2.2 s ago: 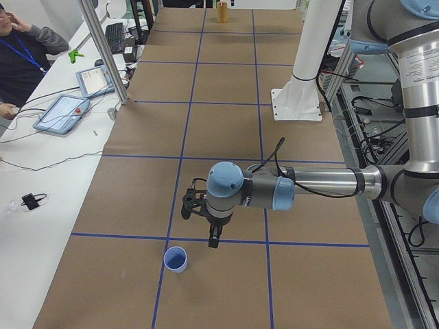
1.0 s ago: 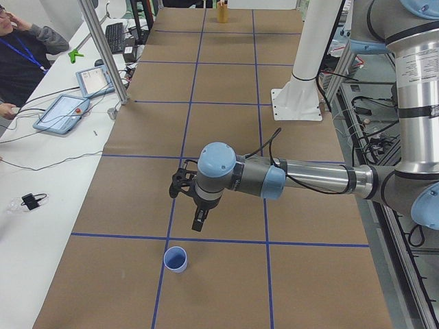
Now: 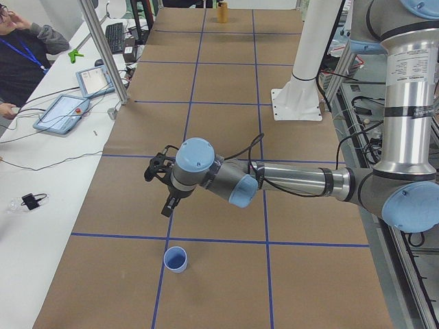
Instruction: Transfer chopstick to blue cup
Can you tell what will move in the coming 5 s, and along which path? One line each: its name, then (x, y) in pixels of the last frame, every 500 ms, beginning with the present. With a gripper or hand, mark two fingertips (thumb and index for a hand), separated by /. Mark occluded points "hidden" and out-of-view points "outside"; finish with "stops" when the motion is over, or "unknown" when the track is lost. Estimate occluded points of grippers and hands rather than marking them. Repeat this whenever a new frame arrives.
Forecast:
blue cup: (176, 259) (176, 259) (176, 259) (176, 259) (176, 245) (177, 230) (178, 215) (186, 175) (194, 132) (205, 107) (211, 101)
robot's left gripper: (167, 211)/(180, 190) (167, 245)/(178, 222) (166, 258)/(177, 236) (170, 257)/(180, 236) (178, 261)/(186, 244) (184, 246)/(184, 245) (182, 211)/(182, 210) (188, 170)/(189, 169) (195, 125)/(195, 124) (205, 100)/(205, 100) (212, 90)/(212, 89)

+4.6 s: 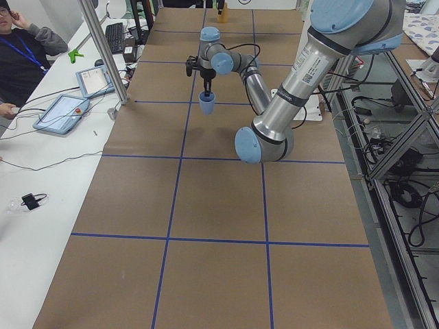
blue cup: (207, 103) (212, 100) (217, 97) (223, 95) stops
hand on the left: (16, 108)/(17, 114) (16, 108)/(17, 114) (16, 108)/(17, 114) (16, 108)/(17, 114) (16, 108)/(17, 114) (16, 108)/(17, 114) outside outside outside (2, 122)/(5, 127) (3, 120)/(6, 124)
robot's left gripper: (207, 97)/(207, 97) (213, 88)/(213, 88) (217, 85)/(217, 85) (222, 89)/(222, 88) (223, 90)/(223, 89) (222, 87)/(222, 81) (218, 76)/(220, 66) (197, 90)/(204, 80) (173, 118)/(183, 107) (165, 165)/(176, 149) (172, 209)/(182, 189)
robot's right gripper: (219, 17)/(218, 12) (219, 17)/(218, 12) (218, 17)/(218, 12) (218, 17)/(218, 12) (219, 17)/(218, 12) (219, 17)/(218, 12) (218, 17)/(218, 12) (218, 17)/(218, 12) (218, 16)/(218, 12) (218, 12)/(217, 8) (221, 7)/(220, 2)

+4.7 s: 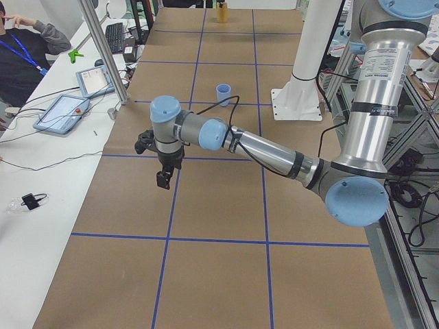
hand on the left: (2, 122)/(5, 127) (3, 118)/(7, 122) (4, 114)/(9, 118) (3, 117)/(7, 121) (1, 123)/(4, 127) (2, 122)/(5, 127) (2, 122)/(5, 126) stops
hand on the right: (14, 25)/(3, 18) (12, 26)/(4, 18) (11, 27)/(5, 18) (12, 27)/(7, 21) (13, 24)/(8, 17) (16, 22)/(10, 13) (18, 20)/(11, 9) (23, 15)/(14, 8) (29, 9)/(17, 9) (30, 8)/(17, 9) (24, 14)/(15, 11)
robot's left gripper: (167, 188)/(178, 170) (178, 219)/(188, 199) (181, 223)/(191, 202) (187, 229)/(197, 208) (190, 227)/(200, 206) (189, 224)/(200, 203) stops
robot's right gripper: (220, 10)/(218, 5) (223, 2)/outside outside outside outside outside stops

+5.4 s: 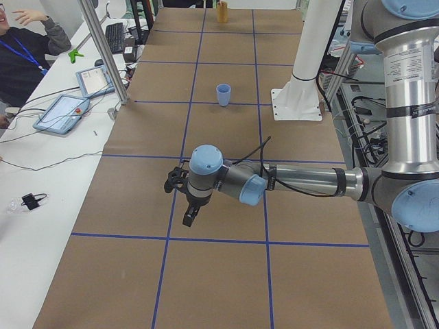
hand on the right: (19, 19)/(12, 12) (16, 22)/(11, 14) (13, 25)/(9, 15) (12, 26)/(8, 16) (12, 26)/(8, 16) (12, 27)/(6, 18) (12, 28)/(4, 21) (10, 27)/(4, 19) stops

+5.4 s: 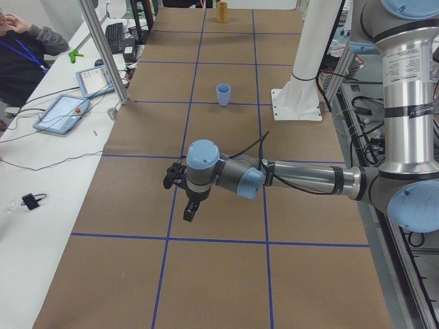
pink chopstick: (204, 1) (199, 20) (194, 38) (200, 52) (209, 65) (216, 72) (219, 77) (220, 81) (220, 84) stops
robot's left gripper: (190, 218)/(200, 197) (196, 218)/(205, 196) (195, 223)/(205, 201) (196, 226)/(205, 203) (197, 227)/(206, 204) stops
robot's right gripper: outside (186, 1)/(187, 1) (184, 22)/(185, 22) (190, 38)/(190, 38) (200, 49)/(200, 49) (207, 57)/(208, 57) (209, 63)/(210, 62) (211, 68)/(212, 67) (211, 71)/(212, 68) (210, 70)/(214, 61) (198, 54)/(201, 45)

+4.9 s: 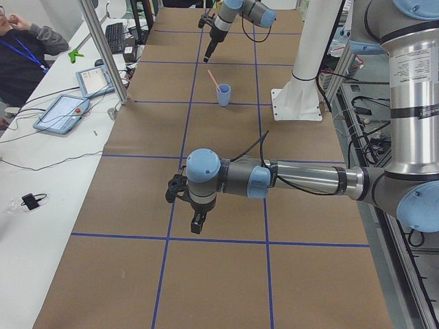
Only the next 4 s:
robot's left gripper: (199, 229)/(207, 206) (201, 230)/(209, 206) (203, 231)/(211, 207) (207, 237)/(213, 213) stops
robot's right gripper: (203, 60)/(206, 51) (184, 38)/(186, 28) (181, 27)/(180, 19) (193, 16)/(191, 8) (214, 8)/(213, 0) (222, 8)/(222, 1) (224, 10)/(223, 4) stops

